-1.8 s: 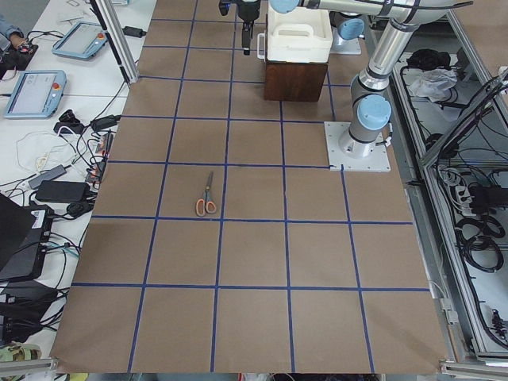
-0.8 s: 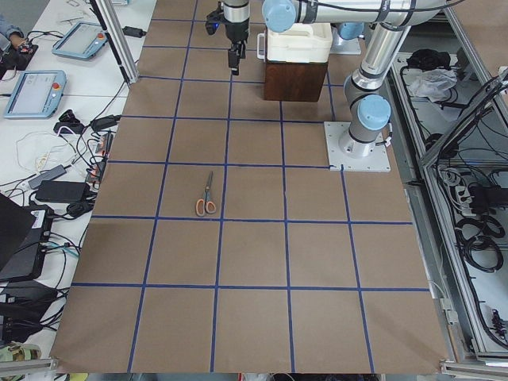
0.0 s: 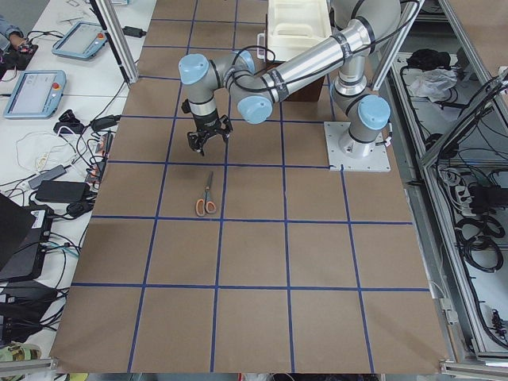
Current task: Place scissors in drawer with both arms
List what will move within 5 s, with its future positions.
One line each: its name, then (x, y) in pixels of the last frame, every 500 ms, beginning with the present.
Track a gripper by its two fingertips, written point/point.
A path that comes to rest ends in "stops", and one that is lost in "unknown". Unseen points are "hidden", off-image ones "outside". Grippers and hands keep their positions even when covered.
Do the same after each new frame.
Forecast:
robot's left gripper: (204, 155)/(225, 143) (193, 177)/(216, 173) (189, 186)/(212, 188) (190, 186)/(212, 190) (192, 189)/(214, 192) (192, 190)/(214, 194) (194, 191)/(215, 195) (197, 193)/(218, 197) (198, 194)/(219, 198) (203, 196)/(215, 198) (204, 196)/(212, 197)
robot's right gripper: (226, 0)/outside (227, 19)/(245, 15) (231, 34)/(249, 30) (234, 42)/(252, 38) (238, 46)/(256, 42) (241, 47)/(259, 43) (243, 48)/(260, 44) (244, 48)/(261, 44) (245, 51)/(262, 46) (246, 53)/(262, 48) (248, 54)/(264, 49)

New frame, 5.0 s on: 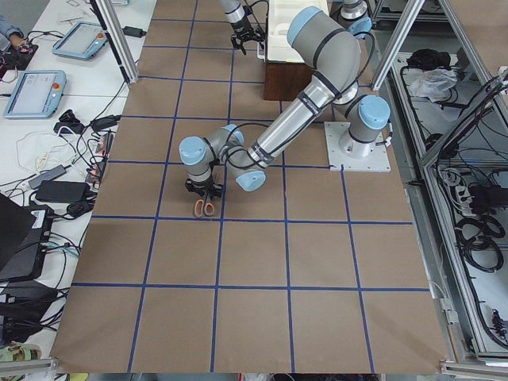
orange-handled scissors: (206, 198) (202, 188) (198, 178) (200, 159) (207, 132) (214, 111) (221, 96) (226, 88) (232, 82) (238, 76) (241, 73)
wooden drawer with white handle: (283, 53) (283, 53) (283, 53) (283, 53) (282, 53) (278, 53) (273, 53) (269, 53) (264, 53) (260, 53) (257, 53)
robot's left gripper: (204, 196)/(212, 197) (201, 193)/(210, 194) (196, 180)/(205, 182) (196, 163)/(205, 166) (205, 135)/(214, 137) (214, 108)/(223, 109) (218, 98)/(227, 100) (223, 90)/(232, 91) (228, 84)/(237, 84) (234, 81)/(243, 81) (238, 78)/(247, 77)
robot's right gripper: (248, 54)/(264, 49) (248, 55)/(264, 50) (248, 55)/(264, 50) (245, 56)/(261, 51) (240, 55)/(257, 50) (233, 53)/(250, 49) (230, 54)/(248, 50) (226, 54)/(244, 50) (222, 55)/(240, 51) (219, 55)/(237, 52) (216, 55)/(234, 51)

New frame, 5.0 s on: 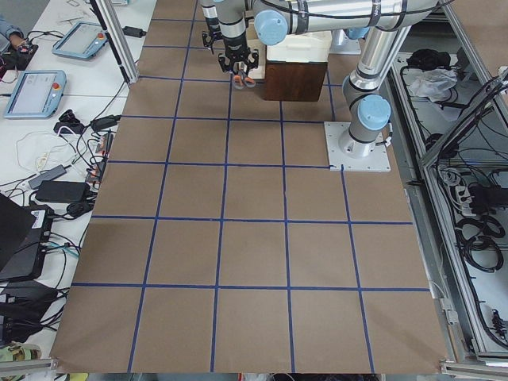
orange-handled scissors: (241, 73) (241, 72) (241, 72) (241, 71) (241, 71) (241, 70) (241, 69) (243, 61) (245, 48) (245, 42) (243, 40)
wooden drawer with white handle: (256, 53) (254, 53) (251, 53) (249, 53) stops
robot's left gripper: (238, 78)/(247, 77) (239, 78)/(247, 76) (239, 76)/(247, 75) (239, 76)/(247, 75) (238, 76)/(247, 75) (237, 75)/(245, 74) (238, 74)/(246, 73) (240, 66)/(248, 65) (243, 51)/(250, 49) (242, 44)/(250, 43) (239, 44)/(246, 43)
robot's right gripper: (216, 55)/(234, 51) (213, 54)/(231, 50) (211, 52)/(229, 49) (209, 53)/(227, 49) (208, 52)/(226, 49) (206, 51)/(224, 48) (206, 39)/(225, 35) (210, 17)/(224, 8) outside outside outside

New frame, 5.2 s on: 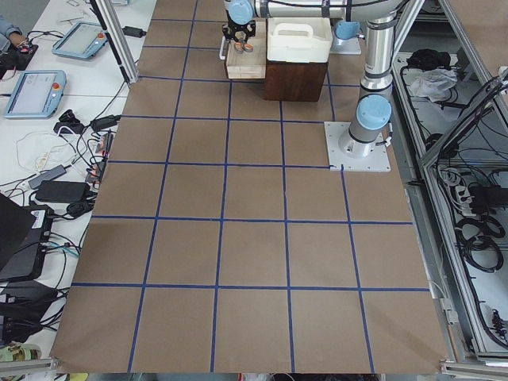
orange-handled scissors: (242, 40) (244, 41) (247, 43) (250, 46) (250, 48) (250, 50) (248, 54) stops
robot's left gripper: (239, 45)/(246, 44) (241, 46)/(248, 45) (245, 48)/(252, 47) (247, 50)/(253, 49) (248, 53)/(255, 51) (249, 54)/(256, 53) (250, 54)/(255, 54) (242, 49)/(259, 47) (238, 38)/(256, 36) (233, 40)/(254, 33) (229, 47)/(247, 38)

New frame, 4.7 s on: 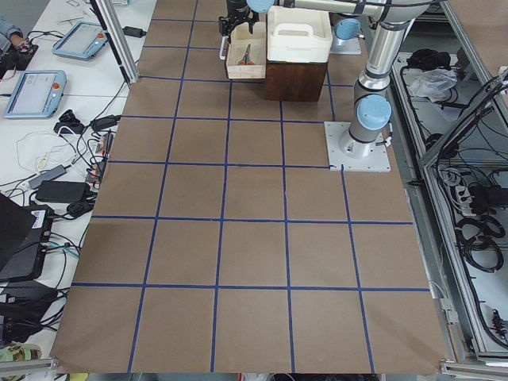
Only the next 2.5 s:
robot's left gripper: (230, 42)/(250, 34) (230, 50)/(245, 38) (242, 51)/(247, 36) (253, 56)/(254, 40) stops

